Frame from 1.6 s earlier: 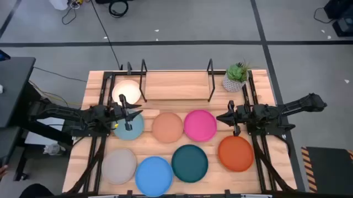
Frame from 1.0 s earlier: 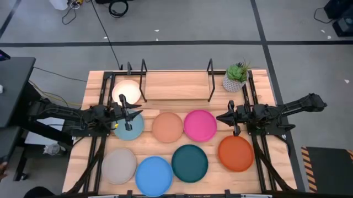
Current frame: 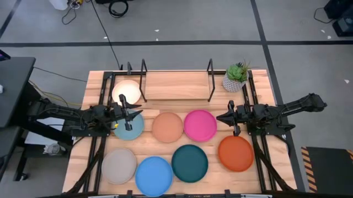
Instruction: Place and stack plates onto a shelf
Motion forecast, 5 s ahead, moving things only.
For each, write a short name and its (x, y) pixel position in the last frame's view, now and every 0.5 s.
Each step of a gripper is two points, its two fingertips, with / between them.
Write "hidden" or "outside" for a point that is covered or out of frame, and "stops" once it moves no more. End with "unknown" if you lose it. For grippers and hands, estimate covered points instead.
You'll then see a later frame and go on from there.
pink plate: (200, 125) (200, 125) (200, 125) (200, 125) (200, 125) (200, 125) (199, 125) (201, 124) (199, 126) (193, 115) (192, 102)
robot's right gripper: (216, 118)/(216, 117) (216, 118)/(216, 117) (216, 118)/(216, 117) (215, 119)/(215, 118) (215, 133)/(214, 132) (211, 141)/(209, 135) (207, 139)/(205, 134) (206, 139)/(206, 138) (204, 140)/(203, 139) (197, 130)/(197, 129) (195, 116)/(195, 116)

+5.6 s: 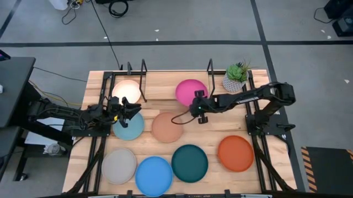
pink plate: (191, 93) (192, 90) (192, 87) stops
robot's right gripper: (193, 107)/(193, 106) (193, 100)/(193, 100) (193, 100)/(193, 100) (193, 102)/(193, 99) (188, 112)/(188, 107) (192, 118)/(191, 114) (196, 103)/(195, 99) (195, 99)/(195, 95) (182, 118)/(181, 114) (186, 131)/(184, 127) (183, 134)/(180, 131)

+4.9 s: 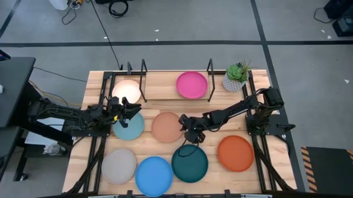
peach plate: (167, 127) (167, 127) (167, 127) (167, 127) (167, 127) (167, 127) (168, 126) (171, 122) (168, 109) (165, 97) (162, 85)
robot's right gripper: (184, 134)/(181, 131) (184, 136)/(181, 133) (180, 134)/(177, 130) (173, 132)/(172, 129) (169, 140)/(168, 136) (175, 143)/(173, 137) (177, 141)/(177, 139) (177, 137)/(177, 136) (181, 118)/(181, 118) (172, 109)/(172, 108) (165, 100)/(165, 100)

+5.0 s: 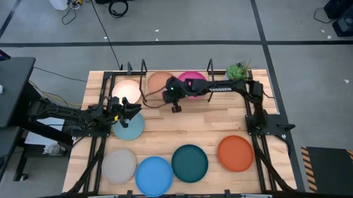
dark teal plate: (190, 163) (190, 163) (190, 163) (190, 163) (190, 163) (190, 163) (190, 163) (190, 161) (192, 149) (192, 133) (192, 132)
robot's right gripper: (165, 100)/(165, 100) (162, 97)/(162, 97) (164, 100)/(164, 99) (165, 98)/(165, 97) (160, 109)/(159, 106) (175, 136)/(174, 133) (186, 145)/(185, 142) (189, 148)/(187, 143) (190, 131)/(190, 130) (190, 117)/(190, 114) (192, 146)/(191, 140)

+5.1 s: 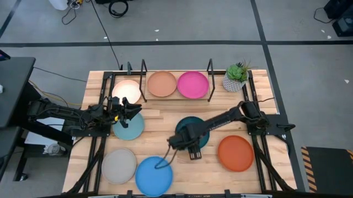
dark teal plate: (192, 132) (192, 132) (189, 130) (184, 125) (181, 108) (185, 93) (192, 84) stops
robot's right gripper: (194, 149)/(193, 142) (200, 153)/(199, 146) (200, 148)/(199, 147) (193, 143)/(193, 142) (189, 125)/(189, 124) (188, 106)/(188, 106) (194, 97)/(194, 97) (193, 99)/(193, 97) (191, 102)/(191, 99) (199, 131)/(198, 128) (221, 140)/(220, 136)

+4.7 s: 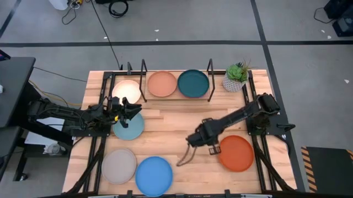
orange-red plate: (236, 153) (236, 153) (222, 147) (209, 140) (198, 133) (196, 132) (196, 131) (192, 130) (186, 120) (186, 98) (192, 86)
robot's right gripper: (212, 140)/(211, 137) (225, 141)/(224, 136) (225, 137)/(224, 136) (215, 127)/(215, 126) (203, 118)/(204, 116) (189, 140)/(189, 135) (196, 154)/(194, 145) (196, 150)/(195, 147) (189, 137)/(189, 137) (189, 113)/(189, 112) (194, 101)/(194, 101)

